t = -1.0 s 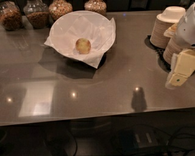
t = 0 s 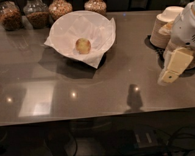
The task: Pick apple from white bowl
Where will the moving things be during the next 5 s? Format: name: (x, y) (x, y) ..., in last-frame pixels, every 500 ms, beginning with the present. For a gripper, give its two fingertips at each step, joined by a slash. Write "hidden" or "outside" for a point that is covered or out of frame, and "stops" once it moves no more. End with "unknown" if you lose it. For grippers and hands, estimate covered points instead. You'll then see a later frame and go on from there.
robot gripper: (161, 83)/(160, 32) (146, 77)/(149, 29) (129, 67)/(136, 23) (111, 55)/(118, 14) (97, 49)/(101, 10) (85, 47)/(88, 15) (80, 44)/(80, 20) (80, 50)/(80, 24) (81, 53)/(81, 28) (82, 53)/(82, 31) (82, 53)/(82, 35)

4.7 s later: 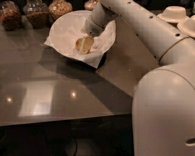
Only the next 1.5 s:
robot gripper: (82, 54)/(82, 31) (82, 53)/(82, 37) (82, 52)/(82, 39) (83, 51)/(83, 39)

